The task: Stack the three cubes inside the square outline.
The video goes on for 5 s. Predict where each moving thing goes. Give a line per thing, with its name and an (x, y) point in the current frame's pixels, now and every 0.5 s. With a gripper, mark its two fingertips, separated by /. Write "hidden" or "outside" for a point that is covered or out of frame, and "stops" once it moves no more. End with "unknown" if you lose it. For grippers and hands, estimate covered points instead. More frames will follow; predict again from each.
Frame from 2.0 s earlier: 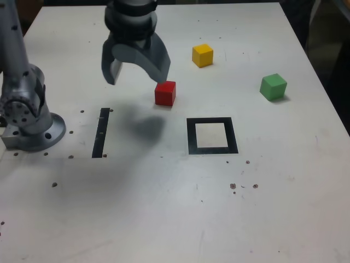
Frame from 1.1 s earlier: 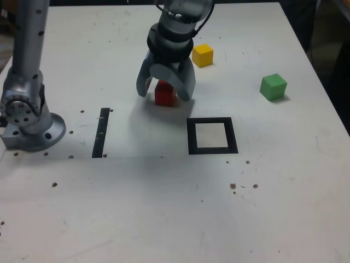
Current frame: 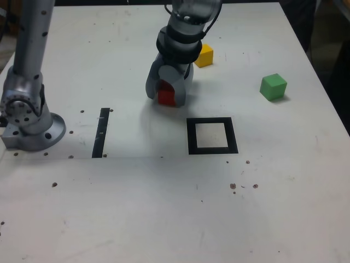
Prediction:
red cube: (168, 93) (170, 91) (196, 118) (200, 123) (205, 128) (208, 131) stops
gripper: (171, 101)/(160, 96) (172, 100)/(163, 97) (197, 127)/(187, 124) (210, 136)/(198, 133) (237, 144)/(196, 132) (238, 131)/(190, 119) (198, 75)/(151, 62) (210, 48)/(169, 33) (219, 50)/(181, 36) (218, 50)/(181, 44) (215, 53)/(184, 52)

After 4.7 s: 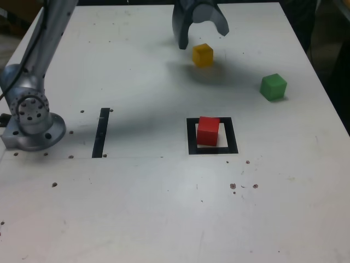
yellow cube: (202, 55) (202, 55) (202, 55) (202, 56) (203, 55) (204, 43) (202, 61) (204, 84) (207, 106) (210, 111) (211, 114)
gripper: (219, 46)/(184, 44) (216, 56)/(187, 56) (206, 60)/(186, 60) (202, 61)/(190, 61) (204, 63)/(195, 63) (201, 47)/(195, 46) (199, 60)/(192, 59) (207, 103)/(198, 101) (205, 111)/(196, 109) (208, 116)/(200, 114) (209, 119)/(201, 117)

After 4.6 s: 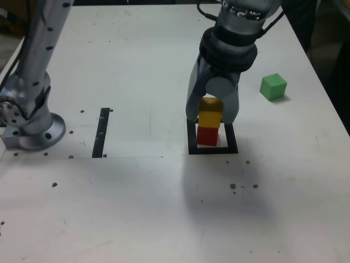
gripper: (208, 117)/(199, 115) (209, 119)/(201, 117) (210, 118)/(201, 115) (232, 128)/(200, 119) (236, 120)/(190, 105) (255, 82)/(207, 66) (284, 74)/(242, 50) (271, 91)/(244, 59) (275, 88)/(248, 58) (279, 87)/(251, 58) (282, 99)/(257, 73)

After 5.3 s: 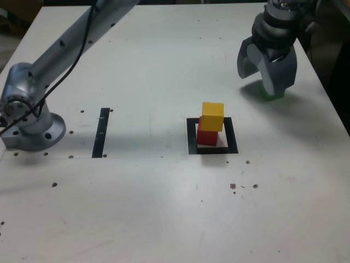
green cube: (273, 87) (271, 86) (266, 86) (261, 79) (240, 52) (209, 59) (203, 78) (205, 89) (209, 91) (211, 97) (211, 100)
gripper: (278, 103)/(255, 79) (274, 101)/(256, 82) (269, 95)/(258, 86) (255, 84)/(254, 84) (238, 50)/(237, 50) (206, 60)/(205, 60) (194, 82)/(193, 81) (197, 94)/(195, 94) (215, 99)/(201, 95) (227, 109)/(200, 101) (246, 112)/(195, 98)

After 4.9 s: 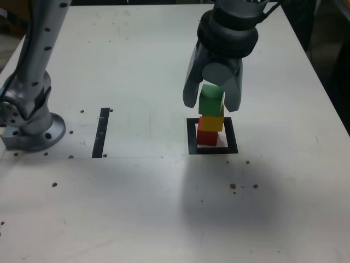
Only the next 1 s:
gripper: (245, 113)/(195, 99) (242, 89)/(184, 78) (161, 73)/(106, 62)

